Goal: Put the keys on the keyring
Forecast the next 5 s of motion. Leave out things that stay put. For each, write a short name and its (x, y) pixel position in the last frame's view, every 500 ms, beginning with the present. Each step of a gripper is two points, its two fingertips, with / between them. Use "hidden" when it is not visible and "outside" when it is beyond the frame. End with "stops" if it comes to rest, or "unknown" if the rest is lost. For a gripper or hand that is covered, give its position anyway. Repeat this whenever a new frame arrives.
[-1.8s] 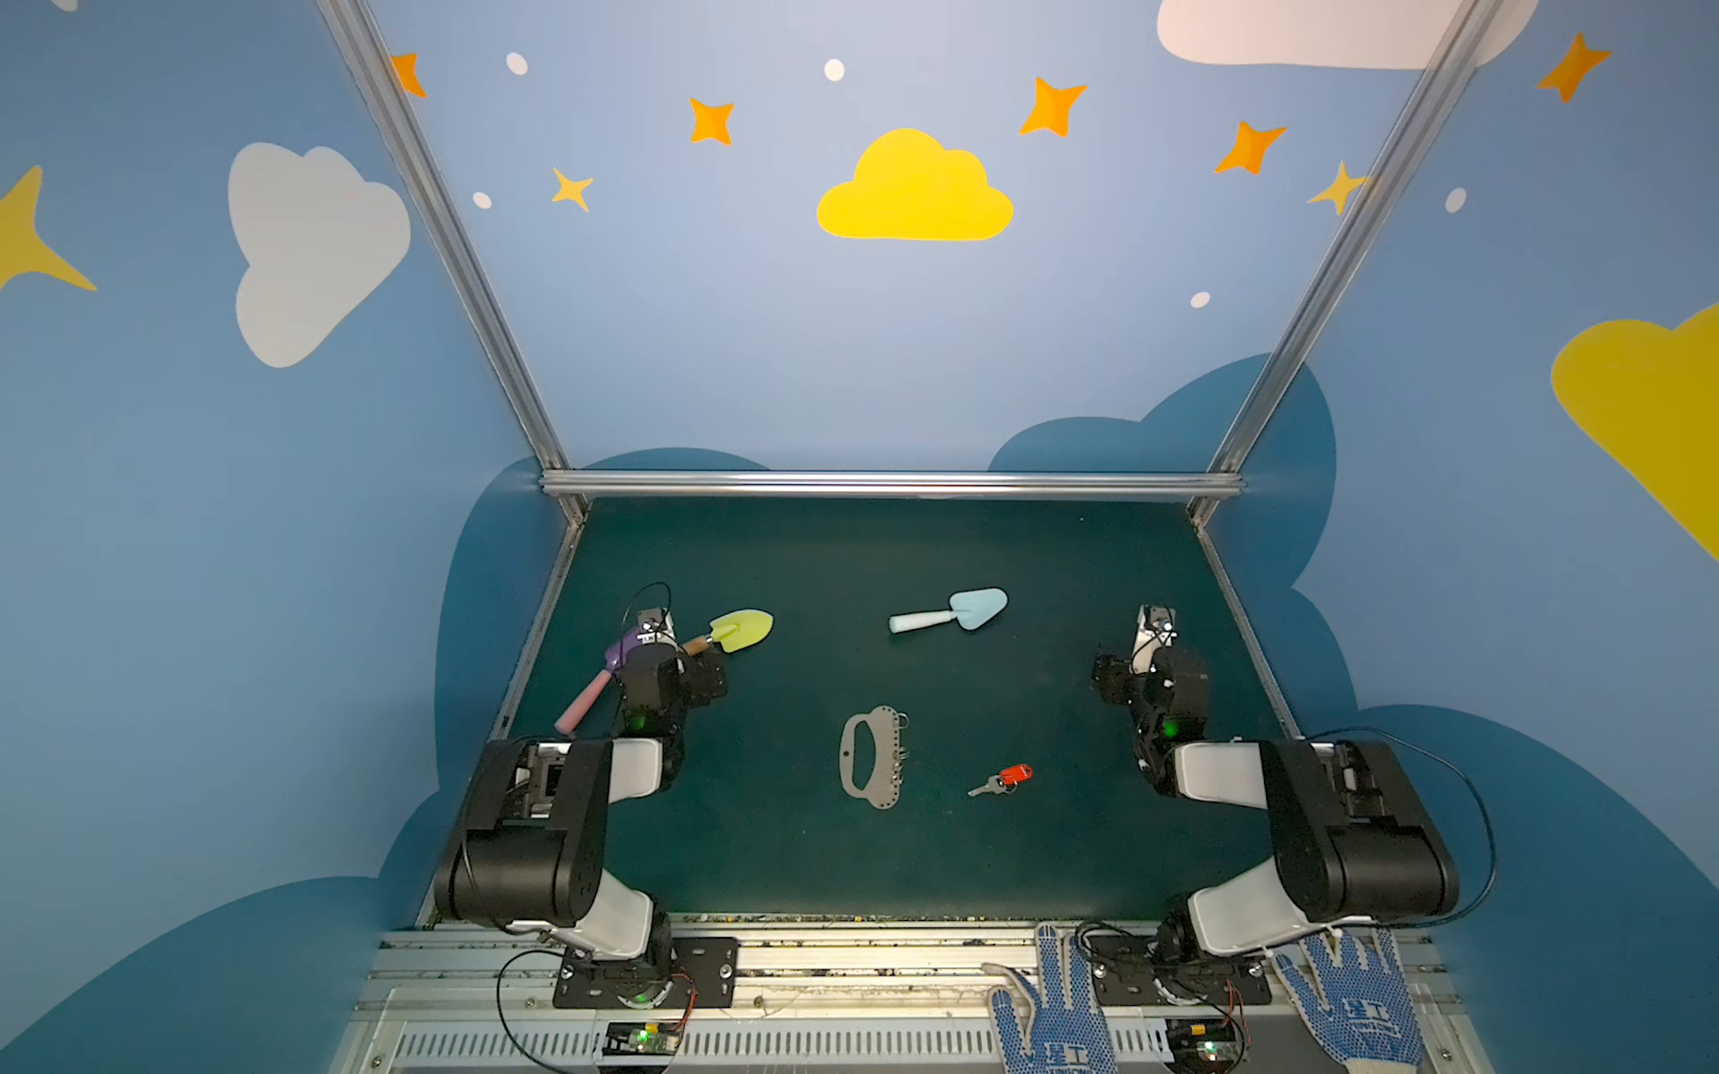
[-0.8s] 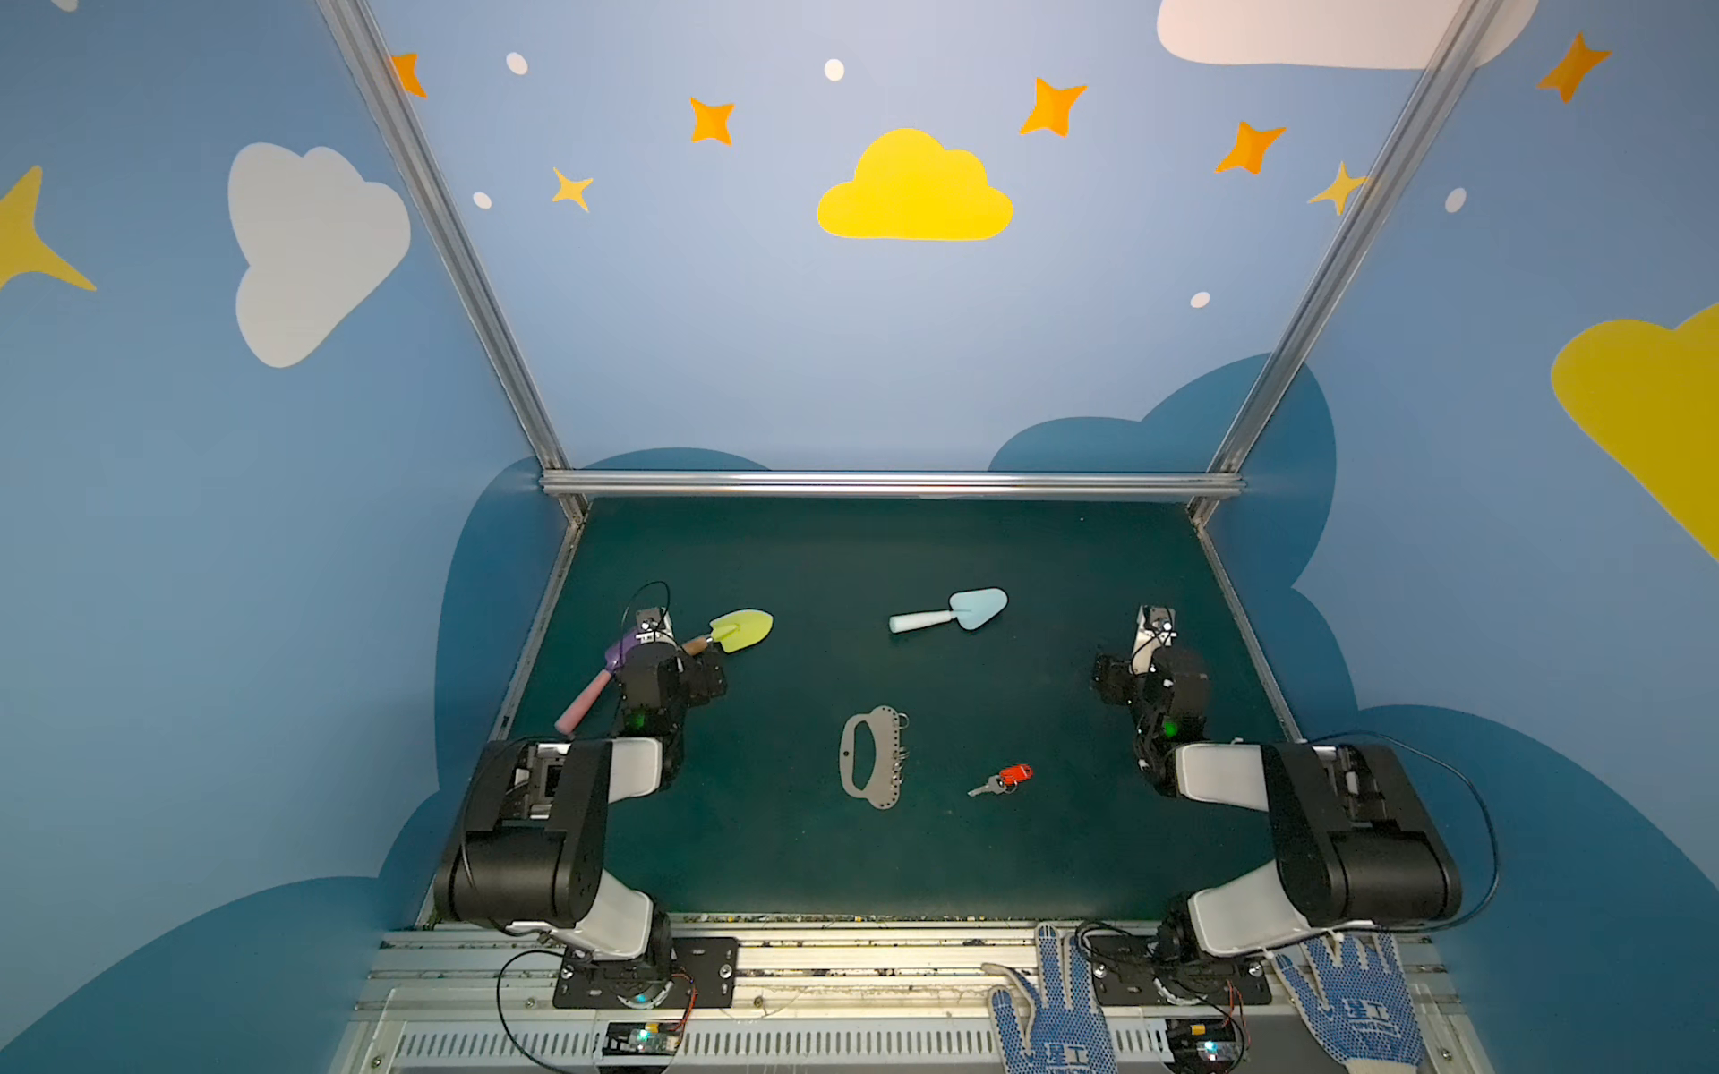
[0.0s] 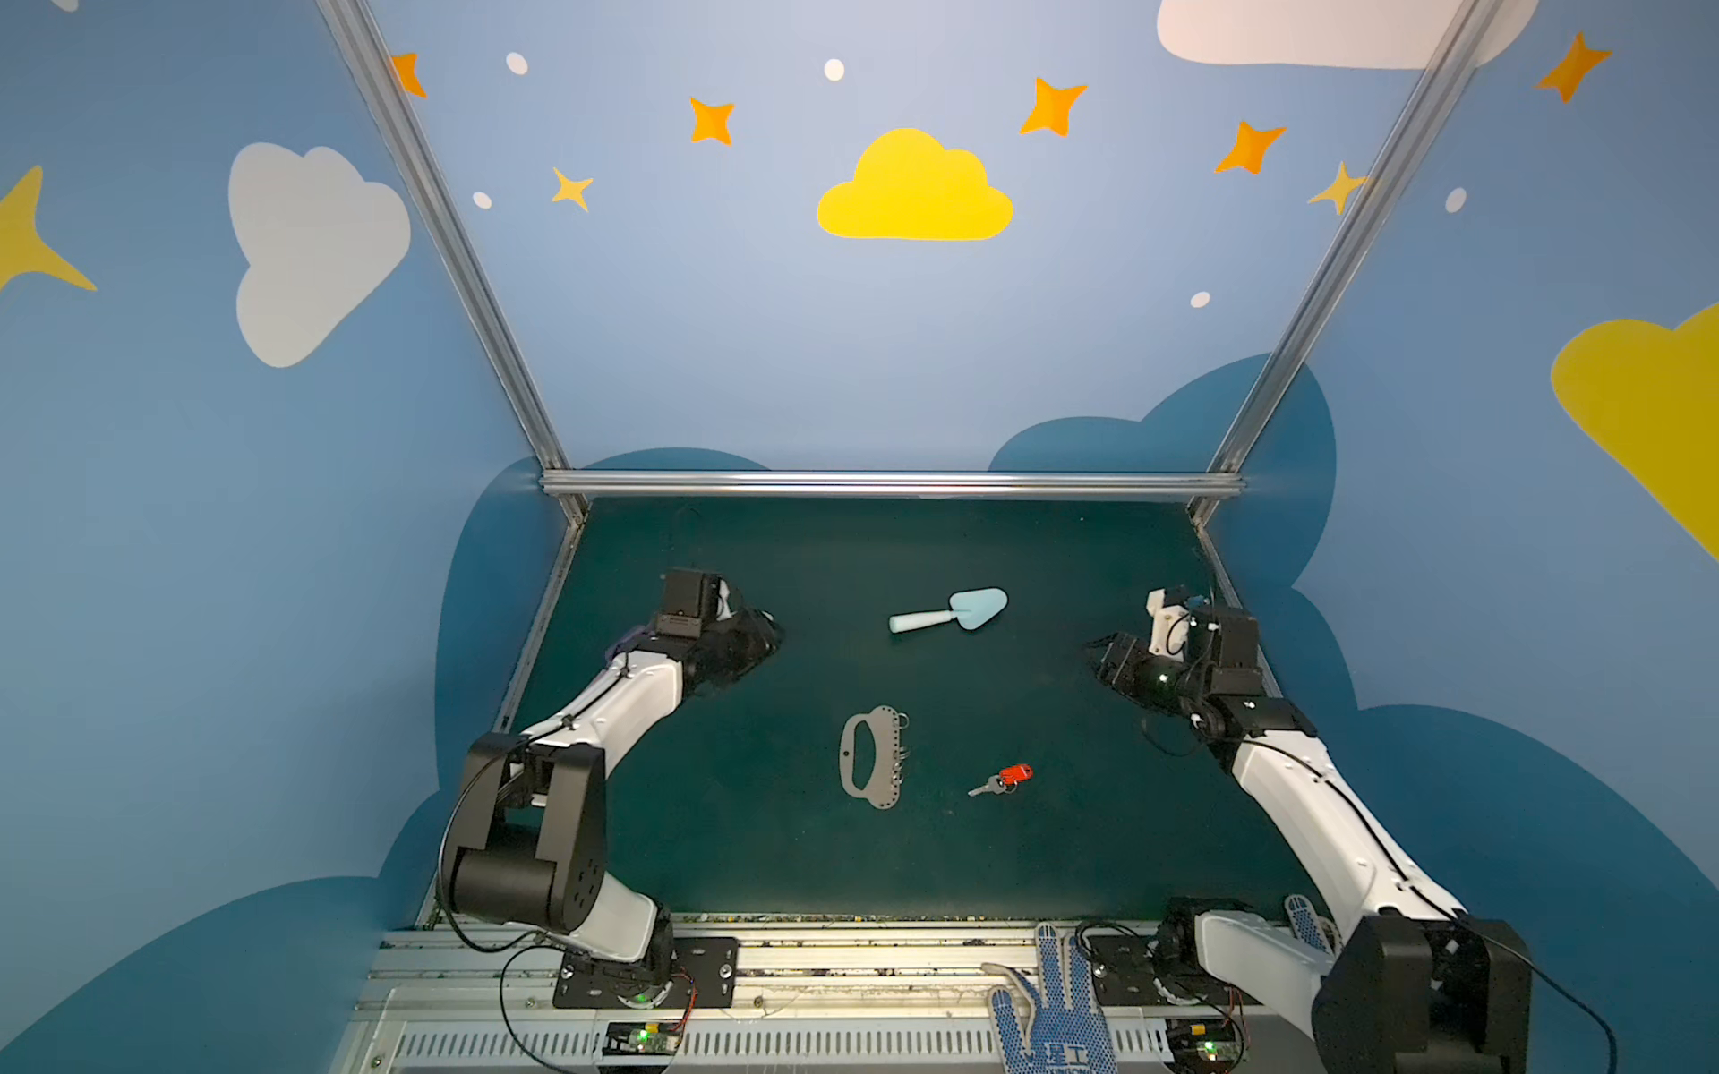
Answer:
key with red tag: (1002, 781) (1002, 781) (998, 781) (995, 783) (992, 784) (991, 784) (989, 771) (986, 729) (975, 700) (966, 685) (964, 674)
left gripper: (776, 623)/(779, 644) (865, 688)/(859, 705) (887, 705)/(879, 721) (889, 706)/(881, 722) (891, 706)/(882, 722) (892, 706)/(884, 722) (893, 706)/(885, 722) (902, 687)/(896, 703) (926, 665)/(920, 683) (945, 659)/(940, 677) (959, 661)/(954, 677)
right gripper: (1088, 644)/(1096, 671) (1036, 733)/(1050, 755) (1016, 766)/(1032, 789) (1003, 766)/(1020, 789) (992, 764)/(1014, 785) (992, 769)/(1009, 785) (994, 761)/(1001, 770) (985, 712)/(988, 720) (977, 684)/(980, 692) (973, 674)/(976, 682) (970, 666)/(972, 674)

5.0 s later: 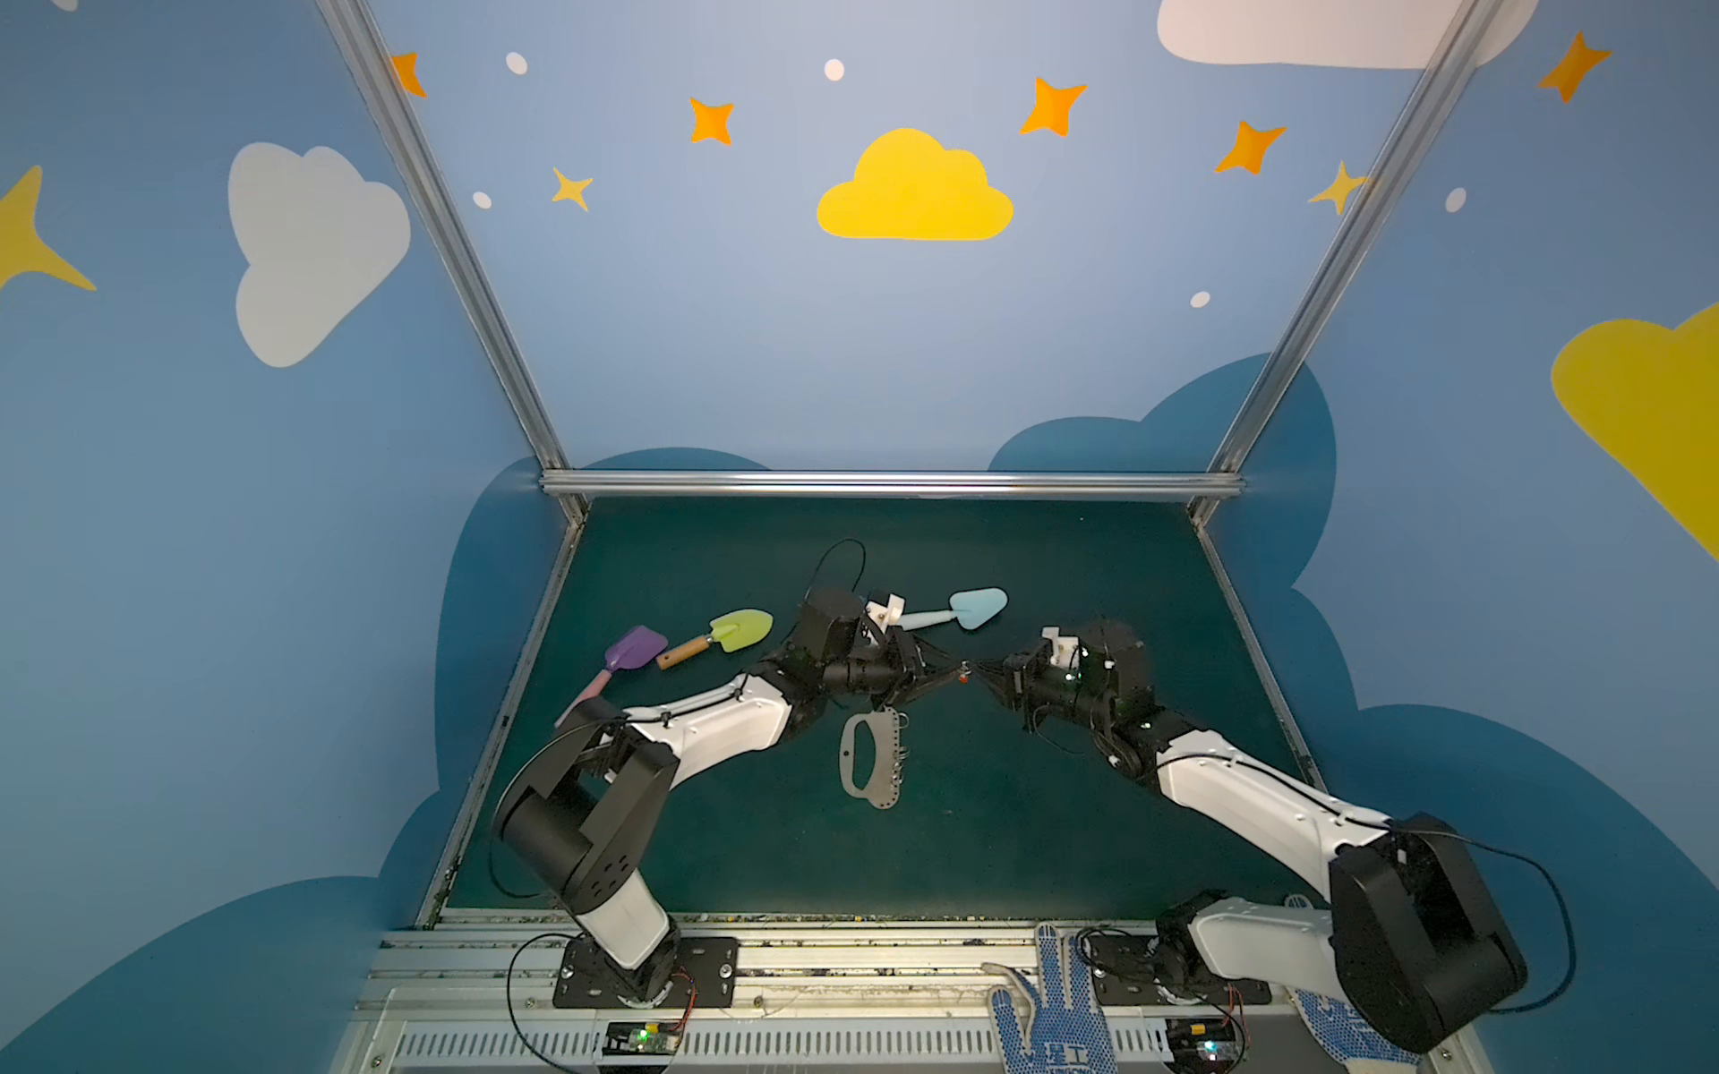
key with red tag: (964, 674) (960, 672) (955, 662) (950, 651) (941, 670) (929, 700) (922, 706) (950, 746) (971, 765) (986, 768) (986, 768)
left gripper: (959, 661)/(954, 677) (959, 663)/(956, 672) (953, 660)/(949, 667) (946, 657)/(941, 662) (930, 674)/(925, 679) (914, 693)/(908, 699) (918, 671)/(912, 677) (926, 654)/(921, 667) (952, 681)/(940, 692) (998, 736)/(972, 735) (1028, 765)/(987, 749)
right gripper: (970, 666)/(972, 674) (967, 659)/(970, 672) (984, 660)/(987, 675) (1004, 662)/(1009, 680) (985, 653)/(992, 672) (944, 649)/(952, 667) (931, 684)/(936, 702) (937, 667)/(943, 680) (988, 689)/(997, 703) (1067, 737)/(1079, 756) (1101, 751)/(1114, 772)

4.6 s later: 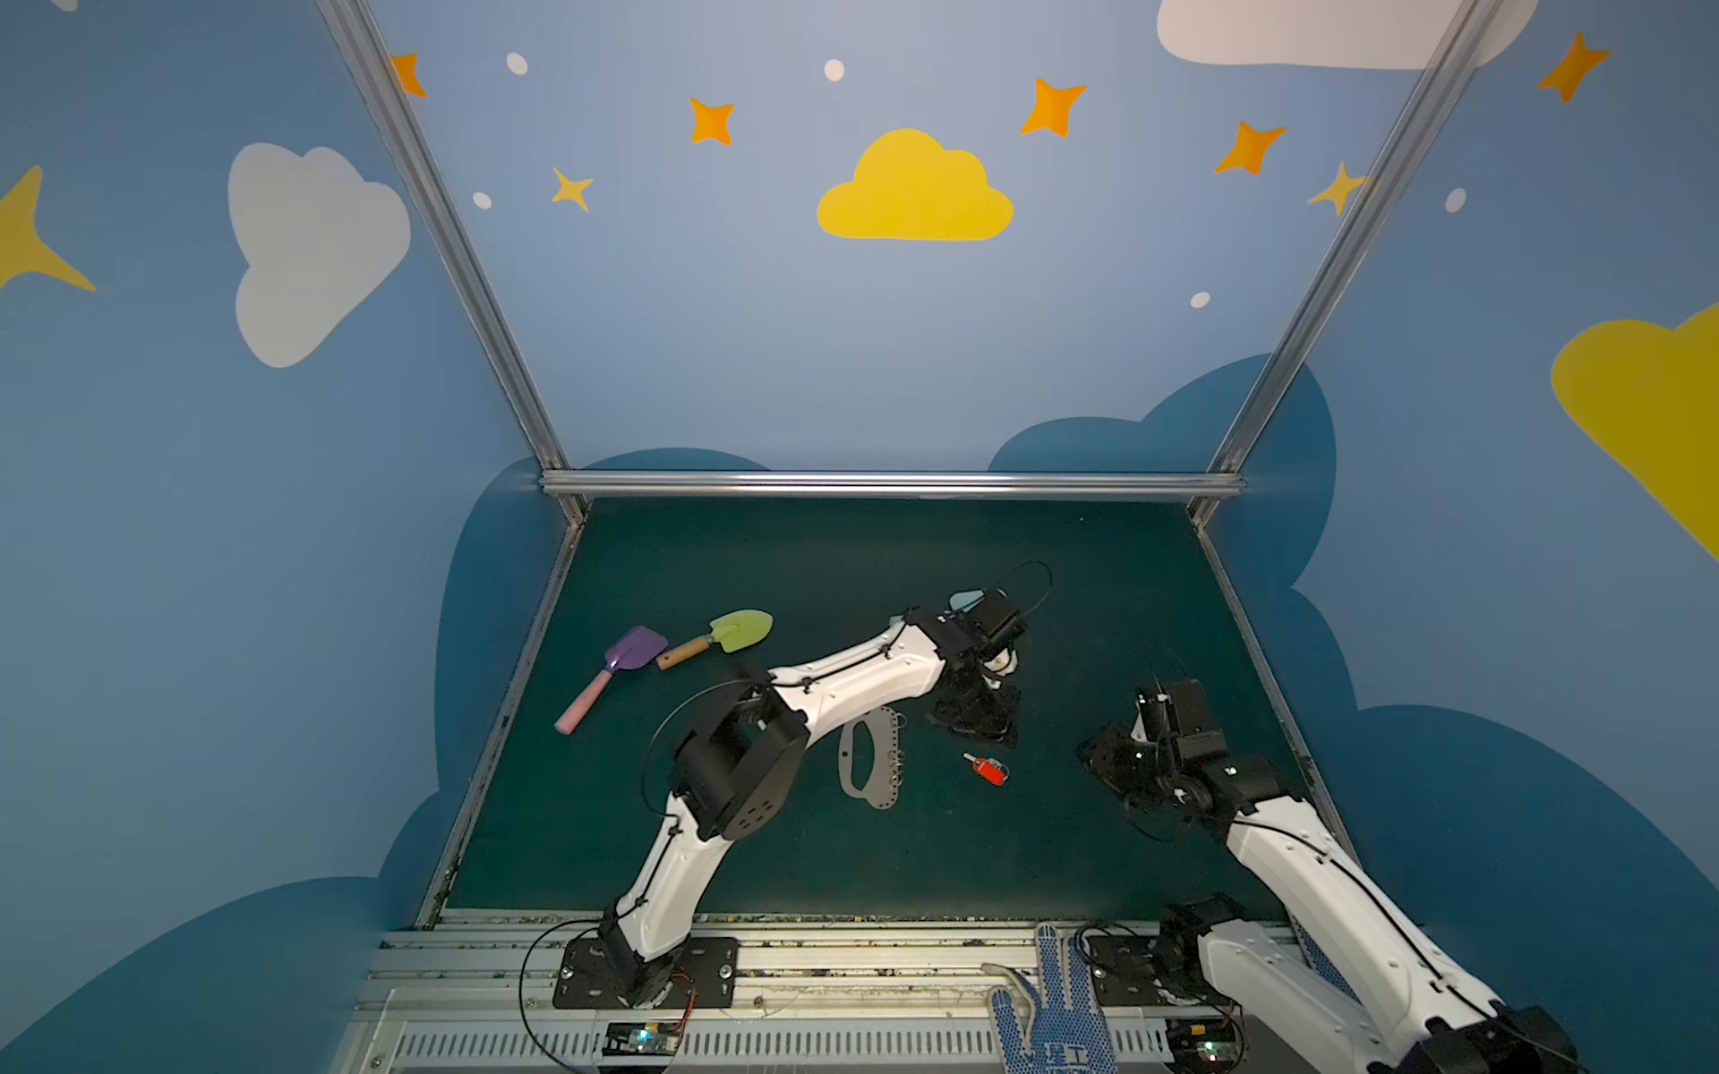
key with red tag: (986, 768) (986, 768) (980, 768) (976, 765) (973, 763) (972, 763) (968, 752) (961, 738) (951, 714) (980, 699) (986, 691)
left gripper: (1015, 744)/(983, 738) (1031, 771)/(988, 752) (1023, 779)/(980, 752) (1019, 775)/(979, 751) (1015, 771)/(978, 749) (997, 763)/(983, 754) (993, 753)/(982, 747) (985, 737)/(975, 733) (962, 701)/(954, 703) (984, 681)/(980, 686) (986, 672)/(984, 678)
right gripper: (1080, 746)/(1091, 765) (1107, 752)/(1120, 773) (1115, 752)/(1125, 773) (1113, 753)/(1124, 775) (1112, 754)/(1123, 776) (1109, 754)/(1120, 776) (1106, 751)/(1117, 773) (1092, 734)/(1102, 755) (1048, 677)/(1056, 695) (1005, 668)/(1006, 682) (990, 672)/(990, 679)

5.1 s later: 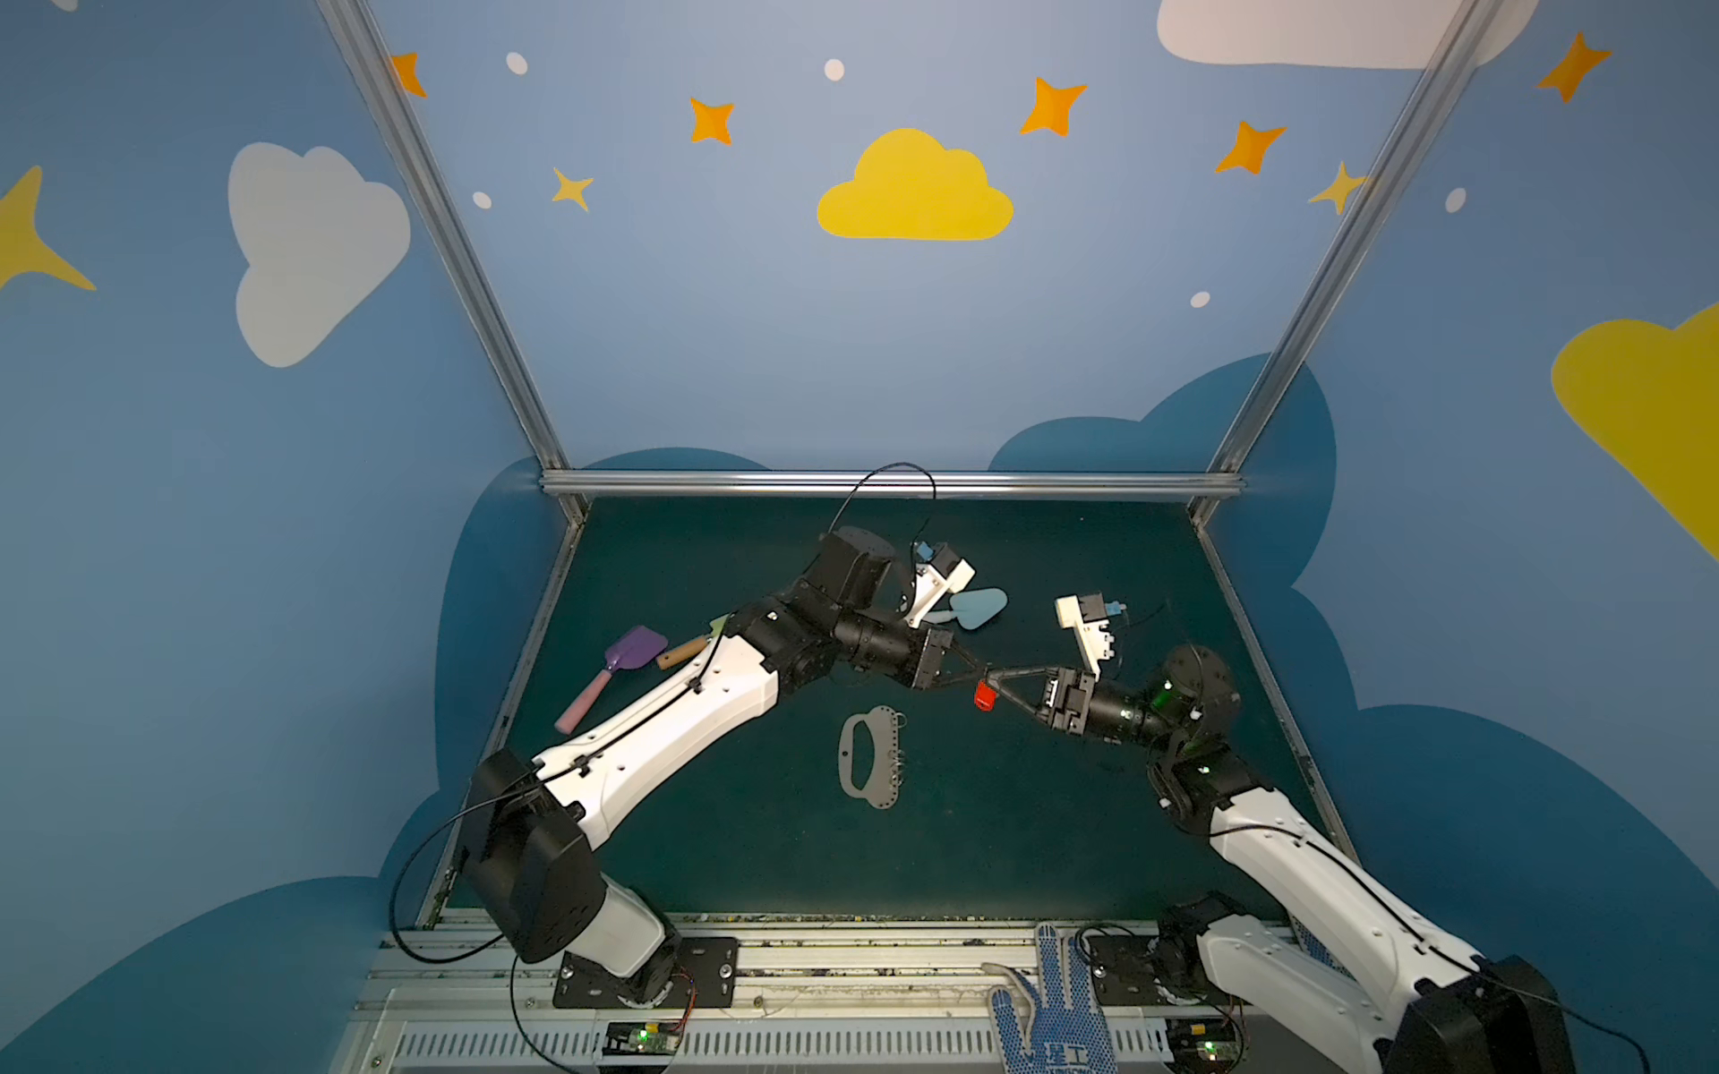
key with red tag: (986, 690) (975, 693) (978, 693) (987, 684) (995, 705) (992, 713) (998, 719) (985, 724) (967, 730) (932, 714) (934, 710)
grey keyring holder with rings: (870, 757) (870, 757) (870, 757) (870, 757) (870, 757) (870, 757) (870, 757) (876, 750) (884, 741) (892, 728) (896, 716)
left gripper: (986, 671)/(983, 677) (983, 663)/(978, 674) (956, 650)/(954, 663) (913, 664)/(904, 679) (897, 719)/(874, 728) (892, 720)/(865, 728) (885, 719)/(871, 723) (888, 711)/(878, 714) (894, 701)/(884, 703) (902, 687)/(892, 690) (905, 676)/(896, 681)
right gripper: (988, 674)/(988, 679) (986, 674)/(986, 679) (986, 674)/(986, 679) (994, 663)/(994, 671) (994, 688)/(996, 696) (989, 695)/(992, 703) (995, 700)/(998, 708) (983, 707)/(986, 715) (967, 714)/(970, 722) (927, 698)/(929, 706) (924, 691)/(927, 699)

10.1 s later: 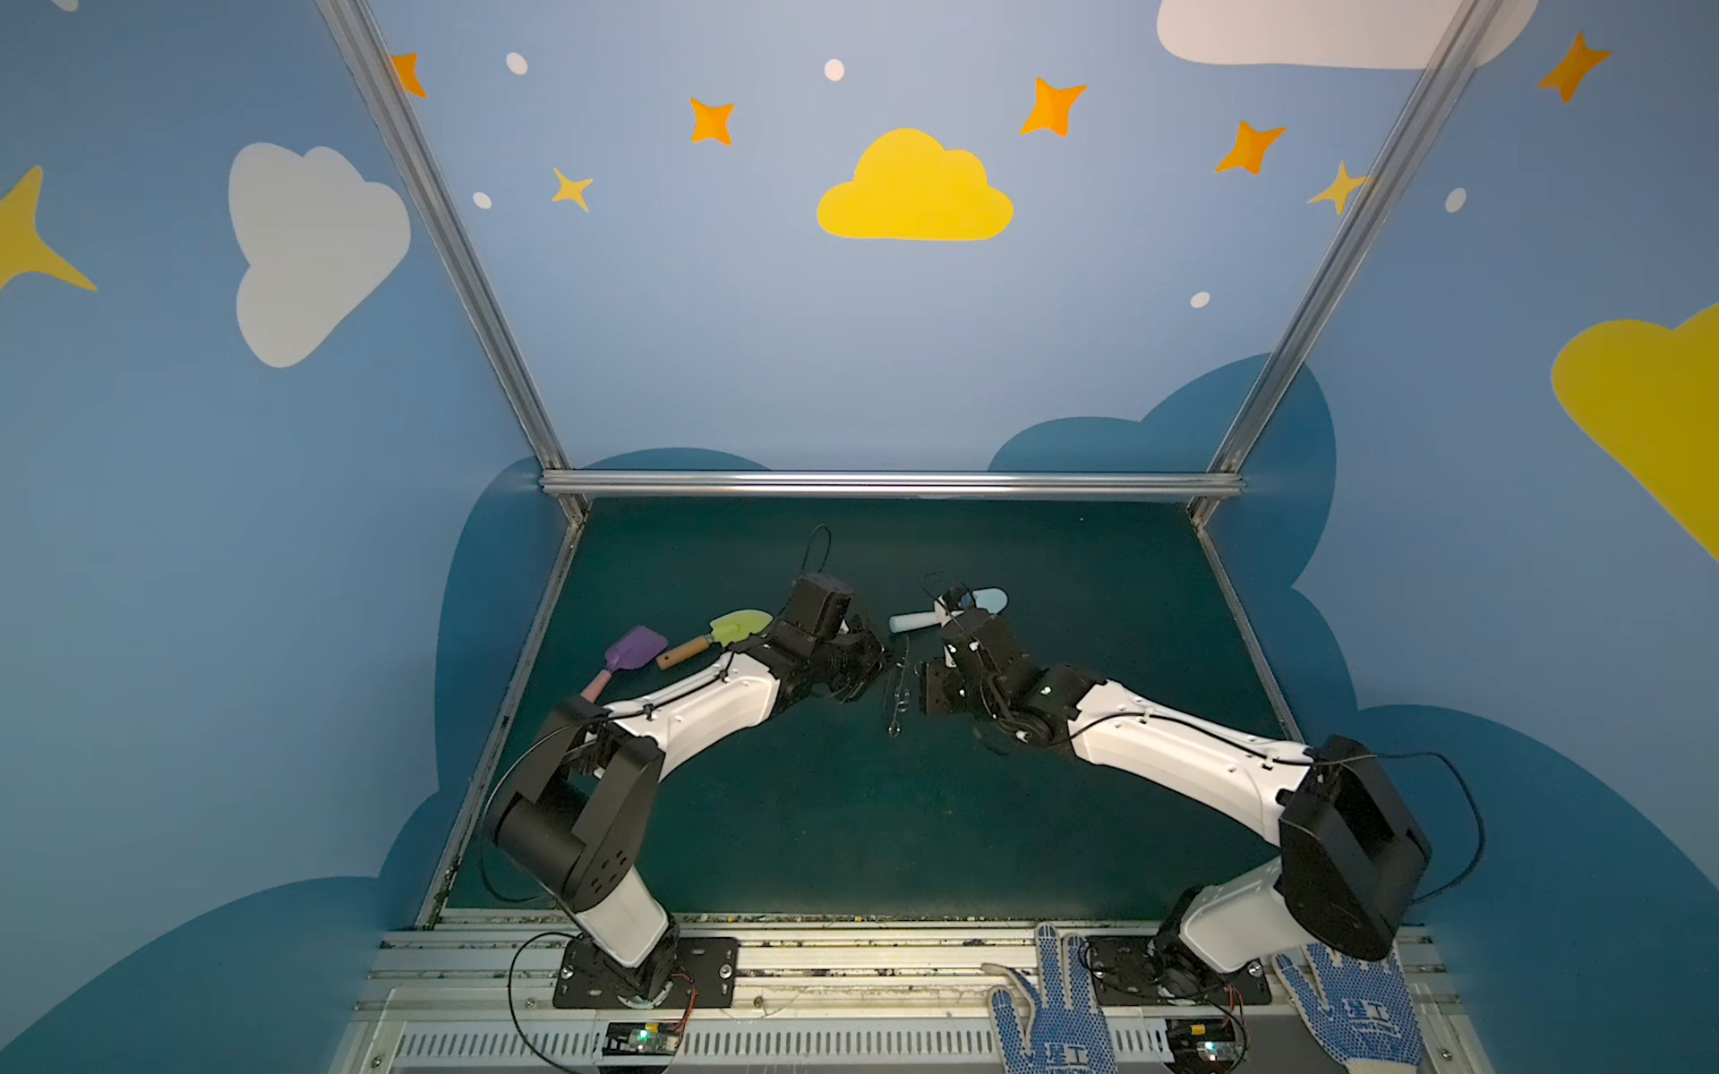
key with red tag: (924, 690) (919, 682) (916, 679) (913, 679) (911, 682) (908, 686) (908, 693) (909, 696) (902, 705) (887, 718) (878, 728)
grey keyring holder with rings: (897, 690) (900, 687) (900, 685) (900, 682) (899, 682) (897, 684) (894, 691) (893, 694) (881, 702) (868, 713) (859, 720)
right gripper: (921, 669)/(924, 677) (913, 661)/(916, 669) (910, 661)/(913, 669) (908, 661)/(911, 669) (906, 662)/(908, 670) (902, 665)/(905, 673) (902, 672)/(905, 680) (903, 674)/(906, 682) (897, 680)/(900, 688) (884, 690)/(886, 698) (876, 695)/(878, 703)

